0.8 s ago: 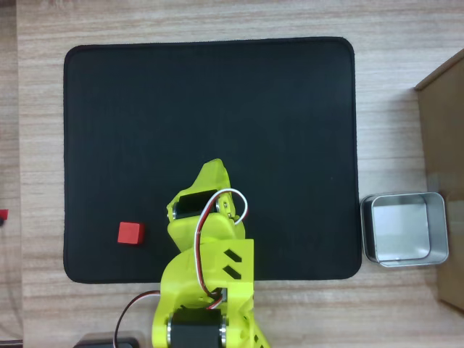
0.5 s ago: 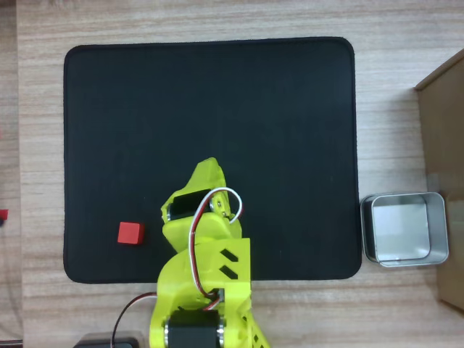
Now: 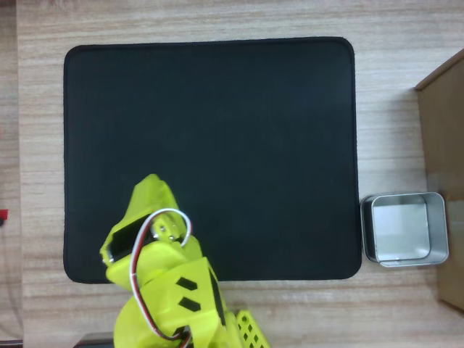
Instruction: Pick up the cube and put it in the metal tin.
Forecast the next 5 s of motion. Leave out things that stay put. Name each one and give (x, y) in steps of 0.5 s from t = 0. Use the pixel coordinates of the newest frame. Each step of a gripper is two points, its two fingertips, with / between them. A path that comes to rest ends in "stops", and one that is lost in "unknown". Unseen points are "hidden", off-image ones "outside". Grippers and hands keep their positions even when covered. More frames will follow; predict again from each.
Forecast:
red cube: hidden hidden (130, 233) (130, 233) hidden hidden hidden (157, 168) (246, 143) (370, 176) (440, 230)
gripper: (156, 178)/(156, 178) (93, 234)/(93, 234) (128, 232)/(104, 230) (155, 227)/(121, 227) (149, 230)/(117, 231) (155, 229)/(131, 230) (157, 213)/(145, 211) (163, 168)/(152, 162) (256, 144)/(248, 134) (374, 178)/(375, 166) (444, 234)/(450, 224)

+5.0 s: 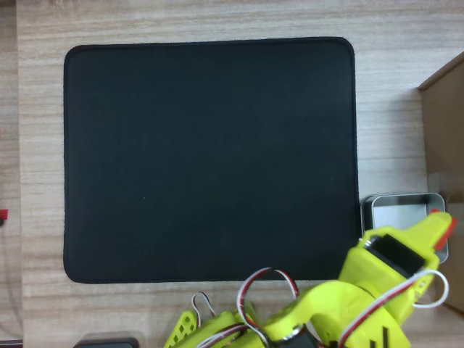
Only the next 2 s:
red cube: (440, 230) hidden hidden hidden (387, 231)
gripper: (444, 234)/(450, 224) (436, 237)/(445, 221) (440, 187)/(441, 184) (384, 118)/(384, 118) (273, 113)/(273, 113)

